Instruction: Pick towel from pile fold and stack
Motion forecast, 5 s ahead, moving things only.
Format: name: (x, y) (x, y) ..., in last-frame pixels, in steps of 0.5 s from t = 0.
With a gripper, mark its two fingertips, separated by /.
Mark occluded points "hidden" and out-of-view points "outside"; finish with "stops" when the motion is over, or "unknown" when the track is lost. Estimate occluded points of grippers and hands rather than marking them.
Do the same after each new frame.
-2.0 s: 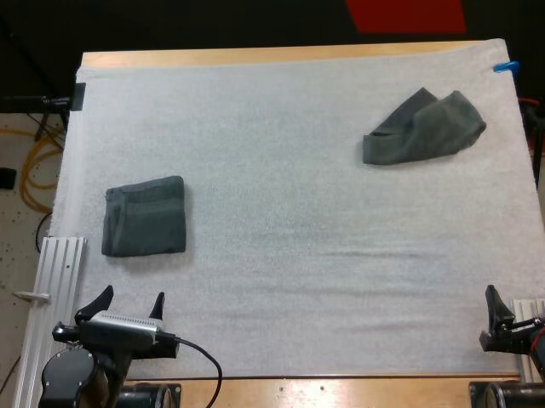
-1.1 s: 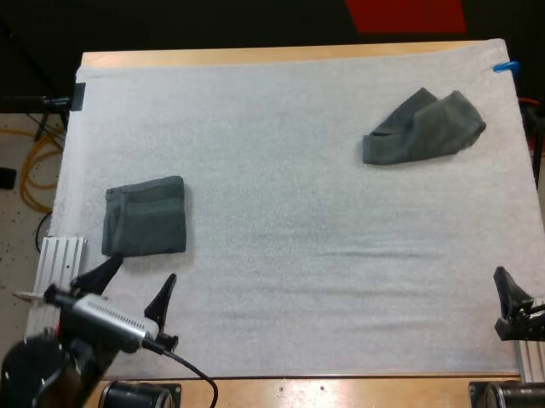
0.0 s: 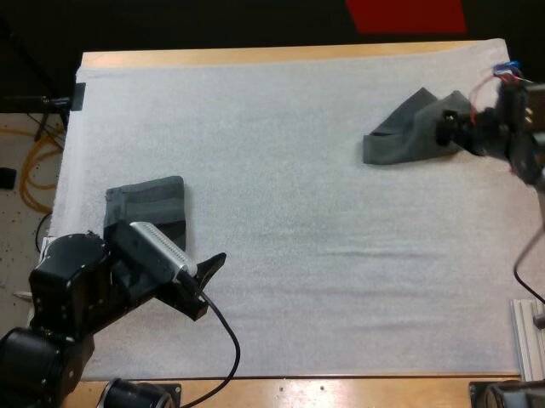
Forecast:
dark gray towel: (424, 130) (424, 130) (427, 122) (424, 173) (387, 188) (342, 194) (339, 193) (339, 193) (339, 193) (351, 188) (409, 177)
robot's left gripper: (185, 229)/(221, 255) (191, 225)/(227, 248) (191, 225)/(227, 248) (191, 225)/(227, 248) (191, 228)/(226, 251) (191, 228)/(226, 251) (191, 228)/(226, 251) (191, 230)/(226, 253) (202, 243)/(234, 268) stops
robot's right gripper: (440, 129)/(486, 124) (418, 129)/(453, 133) (440, 99)/(441, 99) (435, 102)/(436, 101) (398, 183)/(399, 182) (314, 135)/(321, 134) (302, 132)/(338, 116) (376, 186)/(411, 166) (392, 226)/(425, 215) (397, 219)/(400, 218) (497, 108)/(498, 107)

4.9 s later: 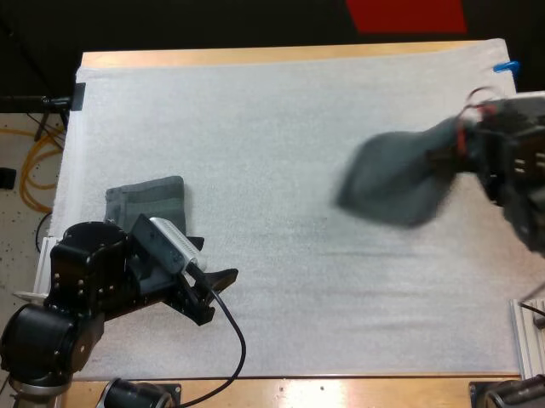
dark gray towel: (399, 174) (446, 186) (387, 218) (328, 250) (304, 263) (304, 263) (304, 263) (307, 263) stops
robot's left gripper: (203, 247)/(234, 271) (203, 246)/(234, 270) (203, 246)/(234, 270) (203, 246)/(234, 270) (208, 233)/(239, 257) (211, 231)/(242, 254) (211, 231)/(242, 254) (218, 228)/(248, 251) (299, 223)/(325, 247) (315, 212)/(341, 231) (309, 215)/(329, 229)
robot's right gripper: (472, 132)/(473, 132) (424, 146)/(425, 145) (275, 226)/(275, 225) (253, 256)/(279, 225) (335, 243)/(368, 211) (385, 284)/(422, 262) (380, 278)/(403, 268) (398, 280)/(399, 279) (410, 281)/(411, 281) stops

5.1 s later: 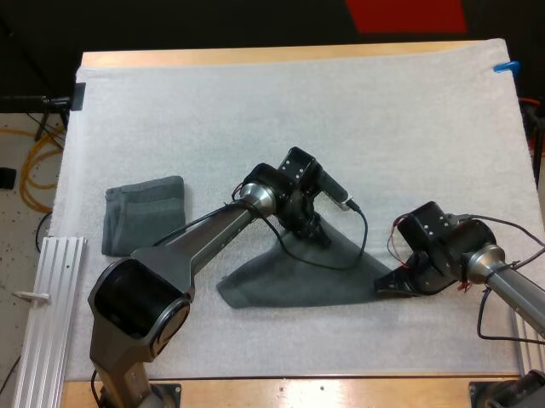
dark gray towel: (308, 265) (324, 224) (324, 244) (324, 263) (294, 224) (286, 200) (287, 202) stops
robot's left gripper: (312, 217)/(326, 227) (319, 182)/(320, 183) (302, 165)/(303, 166) (300, 238)/(301, 239) (292, 196)/(293, 196) (260, 167)/(284, 173) (231, 177)/(260, 190) (209, 214)/(241, 227) stops
robot's right gripper: (412, 284)/(413, 284) (419, 236)/(420, 236) (423, 183)/(423, 183) (412, 234)/(412, 234) (372, 191)/(372, 191) (351, 160)/(389, 144) (338, 178)/(375, 160) (325, 223)/(357, 218) (309, 214)/(324, 218) (296, 226)/(310, 230) (295, 217)/(295, 217)

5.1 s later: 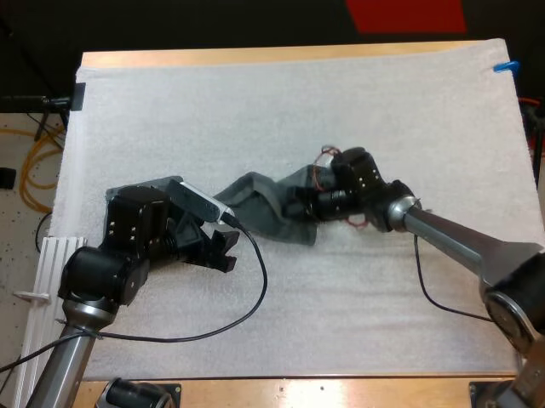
dark gray towel: (284, 204) (306, 184) (363, 161) (426, 142) (373, 207) (336, 228) (326, 232) (323, 233) stops
robot's left gripper: (208, 218)/(240, 230) (208, 218)/(240, 230) (208, 218)/(240, 230) (208, 218)/(240, 230) (209, 213)/(241, 226) (209, 211)/(241, 224) (210, 210)/(241, 223) (229, 218)/(258, 236) (182, 202)/(217, 211) (169, 217)/(205, 225) (181, 220)/(215, 229)
robot's right gripper: (292, 207)/(292, 207) (338, 123)/(338, 123) (433, 103)/(433, 103) (448, 84)/(448, 84) (309, 215)/(309, 215) (259, 233)/(262, 230) (249, 248)/(276, 218) (338, 190)/(373, 177) (332, 285)/(363, 266) (317, 318)/(354, 308) (314, 291)/(352, 290)

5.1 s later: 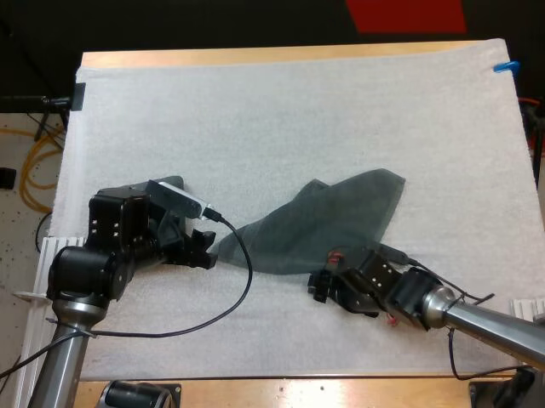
dark gray towel: (322, 233) (326, 240) (332, 248) (334, 250) (337, 243) (341, 234) (327, 247) (314, 256) (308, 242) (309, 225) (309, 222)
robot's left gripper: (181, 220)/(215, 229) (181, 220)/(215, 229) (209, 235)/(238, 248) (244, 288)/(271, 305) (255, 292)/(273, 304) (277, 246)/(278, 247) (254, 193)/(256, 194) (238, 242)/(239, 242) (249, 186)/(250, 186) (258, 175)/(259, 176) (251, 153)/(272, 154)
robot's right gripper: (315, 291)/(353, 290) (335, 296)/(336, 296) (390, 309)/(391, 309) (392, 308)/(392, 308) (392, 308)/(393, 307) (386, 267)/(387, 267) (391, 189)/(392, 188) (390, 248)/(391, 248) (380, 188)/(381, 188) (382, 173)/(382, 173) (361, 148)/(388, 143)

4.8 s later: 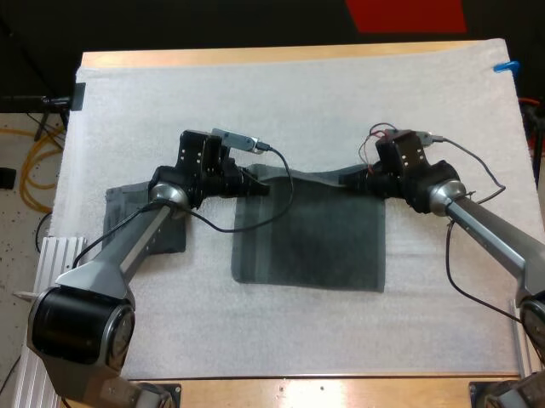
dark gray towel: (309, 225) (309, 219) (309, 219) (309, 219) (309, 219) (309, 219) (309, 219) (309, 219) (309, 219) (310, 220) (306, 238)
robot's left gripper: (257, 172)/(263, 173) (248, 113)/(273, 119) (207, 128)/(242, 139) (177, 218)/(213, 229) (186, 264)/(219, 272) (187, 258)/(220, 267) (189, 259)/(222, 265) (223, 261)/(251, 259) (232, 275)/(258, 270) (252, 275)/(258, 273) (241, 295)/(242, 295)
robot's right gripper: (370, 176)/(378, 174) (375, 99)/(406, 92) (401, 127)/(438, 114) (409, 238)/(445, 226) (393, 296)/(431, 294) (354, 278)/(386, 282) (365, 281)/(373, 283) (371, 282)/(371, 282) (371, 282)/(371, 282) (371, 282)/(371, 282) (374, 288)/(374, 288)

